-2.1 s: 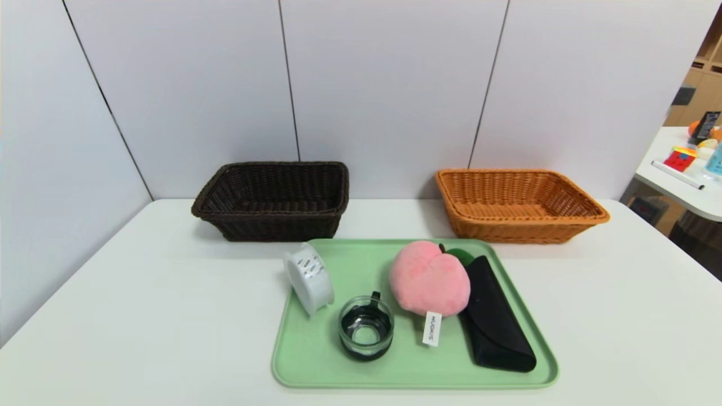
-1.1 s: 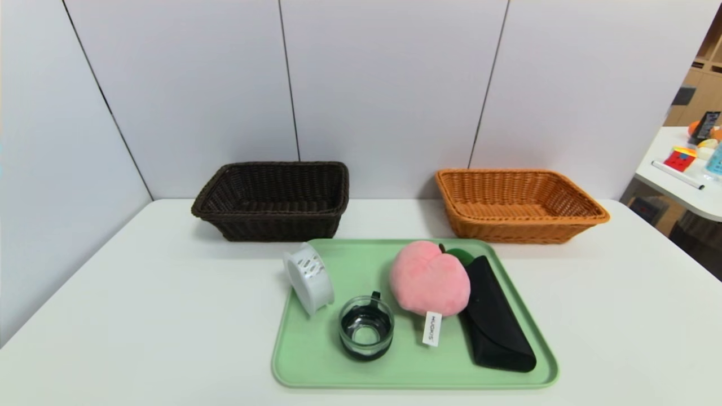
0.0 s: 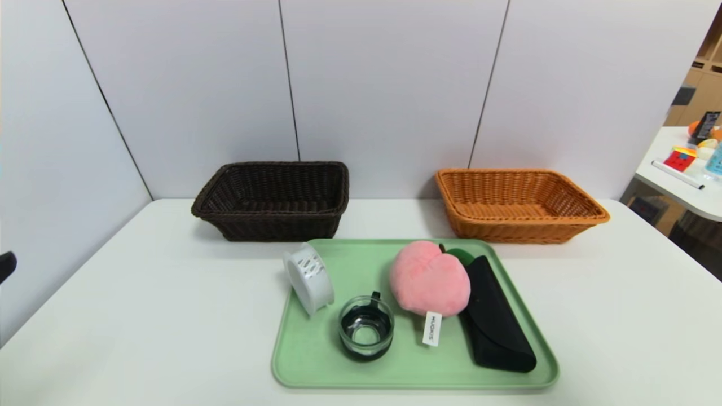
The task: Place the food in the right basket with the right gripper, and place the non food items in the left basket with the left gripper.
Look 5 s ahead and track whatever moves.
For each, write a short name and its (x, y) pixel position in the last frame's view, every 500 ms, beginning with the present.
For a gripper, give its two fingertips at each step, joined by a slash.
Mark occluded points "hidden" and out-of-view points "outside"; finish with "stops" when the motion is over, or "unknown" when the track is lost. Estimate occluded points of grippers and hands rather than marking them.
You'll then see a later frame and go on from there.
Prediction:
robot's left gripper: outside/(7, 266) (32, 190)/(112, 206) (122, 214)/(188, 232) (146, 221)/(212, 236) (150, 218)/(216, 233) (146, 220)/(212, 234) (145, 219)/(211, 233) (143, 215)/(210, 230) (146, 215)/(213, 231) stops
robot's right gripper: outside (598, 132)/(654, 114) (499, 198)/(551, 176) (439, 223)/(497, 210) (413, 250)/(471, 239) (404, 279)/(462, 266) (405, 286)/(462, 270) (412, 293)/(467, 274) stops

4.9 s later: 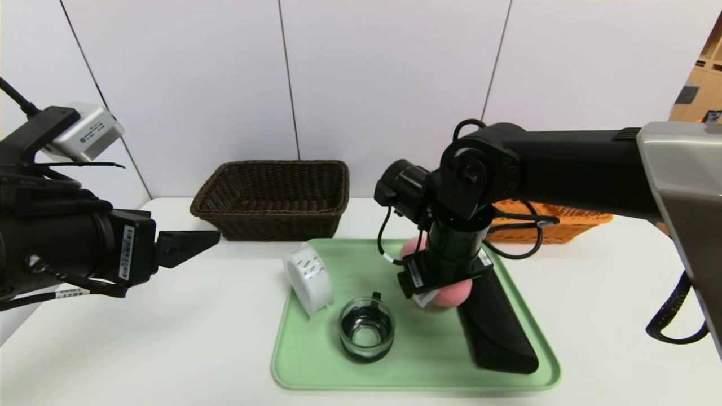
pink plush peach: (437, 272) (437, 269) (436, 268) (436, 266) (446, 225) (473, 127) (531, 114) (532, 157) (530, 165) (528, 172) (523, 177)
robot's left gripper: (149, 217)/(215, 234) (151, 217)/(217, 234) (152, 217)/(217, 234) (152, 217)/(218, 234) (146, 204)/(214, 220) (145, 197)/(214, 212) (145, 193)/(215, 208) (153, 186)/(222, 200) (159, 188)/(227, 202) stops
robot's right gripper: (413, 297)/(468, 277) (418, 292)/(473, 273) (433, 285)/(457, 277) (434, 284)/(453, 278) (438, 256)/(459, 250) (469, 140)/(491, 140) (523, 133)/(541, 136) (523, 166)/(538, 171) (520, 177)/(535, 183) (517, 180)/(541, 189) (510, 180)/(547, 193)

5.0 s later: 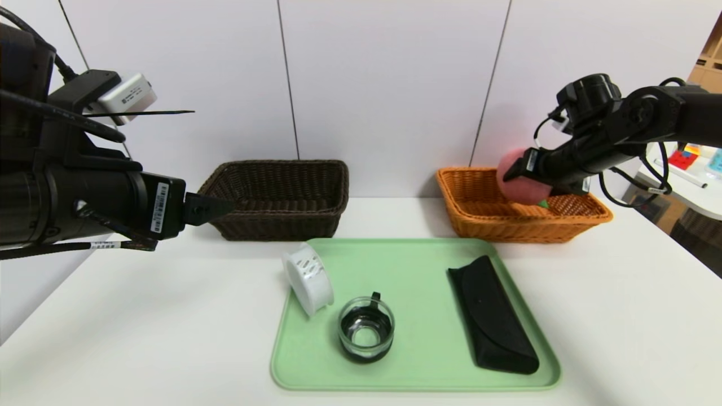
pink plush peach: (523, 177) (513, 200) (513, 200) (513, 200) (513, 200) (513, 200) hidden hidden (513, 200) stops
robot's left gripper: (162, 190)/(229, 204) (163, 191)/(230, 204) (163, 188)/(230, 201) (159, 199)/(228, 215) (104, 220)/(181, 233) (76, 230)/(156, 241) (75, 226)/(156, 237) (76, 220)/(156, 231) (80, 215)/(161, 226) stops
robot's right gripper: (510, 180)/(547, 193) (508, 179)/(550, 193) (507, 152)/(557, 167) (544, 195)/(613, 204) (521, 254)/(594, 257) (461, 284)/(529, 283) (457, 311)/(523, 306) (457, 318)/(521, 314) (460, 314)/(524, 314) (459, 319)/(521, 318) (460, 315)/(512, 315)

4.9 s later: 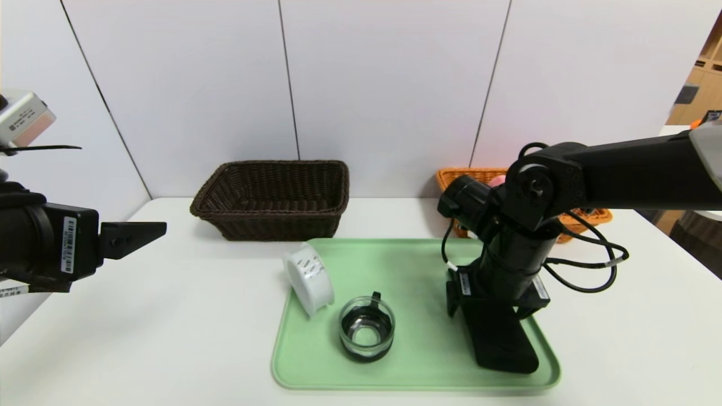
black glasses case: (492, 315) (491, 314) (489, 304) (450, 226) (411, 137) (366, 87) (334, 91) (325, 107) (323, 124) (321, 142) (322, 157)
robot's left gripper: (82, 214)/(162, 225) (82, 212)/(162, 223) (82, 212)/(162, 223) (86, 215)/(165, 227) (85, 215)/(165, 227) (87, 220)/(166, 232) (90, 231)/(168, 244) (90, 235)/(168, 249) (88, 243)/(166, 257) stops
robot's right gripper: (457, 314)/(516, 315) (473, 316)/(499, 316) (472, 312)/(490, 311) (427, 226)/(445, 227) (391, 136)/(408, 142) (349, 83)/(363, 89) (319, 98)/(332, 102) (310, 131)/(322, 132) (311, 142)/(323, 142) (306, 143)/(317, 143) (308, 155)/(319, 154)

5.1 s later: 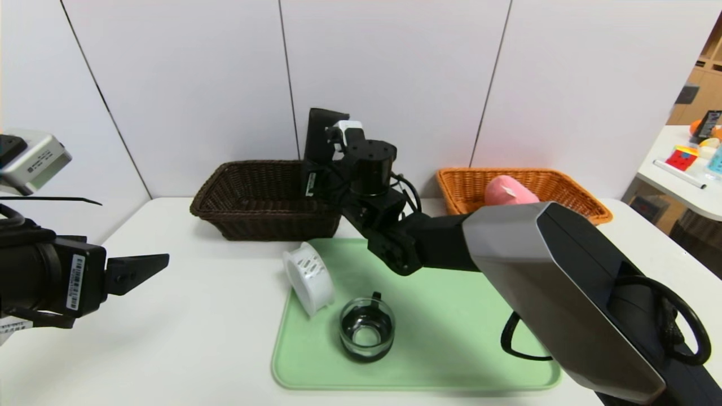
black glasses case: (323, 161) (325, 167) (317, 175) (304, 183) (300, 189) hidden hidden hidden hidden hidden hidden
robot's left gripper: (87, 242)/(165, 257) (89, 243)/(166, 257) (90, 243)/(167, 257) (90, 243)/(168, 258) (103, 230)/(179, 247) (163, 214)/(231, 235) (230, 187)/(303, 194) (272, 240)/(347, 226) (275, 256)/(348, 238) (279, 266)/(349, 246) (282, 267)/(349, 246)
robot's right gripper: (310, 159)/(321, 158) (311, 166)/(321, 165) (304, 171)/(327, 168) (299, 169)/(335, 165) (311, 116)/(359, 114) (420, 100)/(478, 98) (507, 153)/(570, 149) (531, 179)/(598, 177) (548, 185)/(616, 187) (554, 197)/(624, 198) (555, 201)/(624, 201)

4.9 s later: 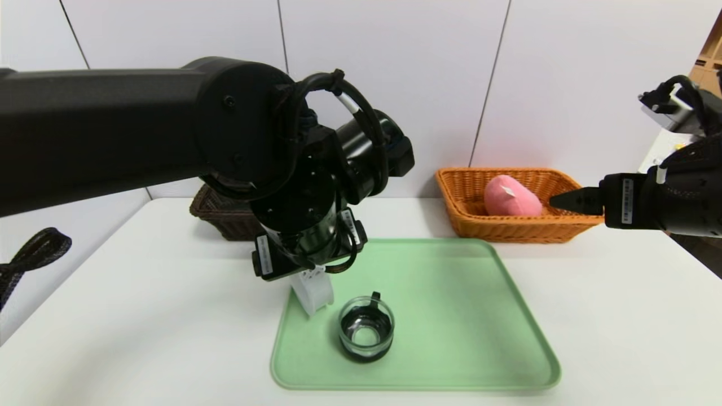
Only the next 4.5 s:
white round timer: (308, 279) (308, 279) (308, 279) (308, 279) (308, 279) (308, 279) (308, 279) (310, 280) (317, 278) (325, 276)
robot's left gripper: (281, 268)/(348, 247) (282, 266)/(346, 245) (281, 269)/(342, 248) (279, 274)/(339, 253) (276, 279)/(334, 257) (277, 282)/(334, 261) (288, 279)/(325, 265) (298, 276)/(316, 269) (305, 273)/(323, 266) (313, 273)/(336, 266)
robot's right gripper: (556, 203)/(625, 203) (558, 203)/(627, 202) (559, 201)/(627, 200) (560, 202)/(628, 201) (561, 203)/(629, 202) (562, 210)/(630, 208) (561, 214)/(629, 212) (561, 214)/(628, 212) (561, 215)/(627, 213) (561, 227)/(627, 224)

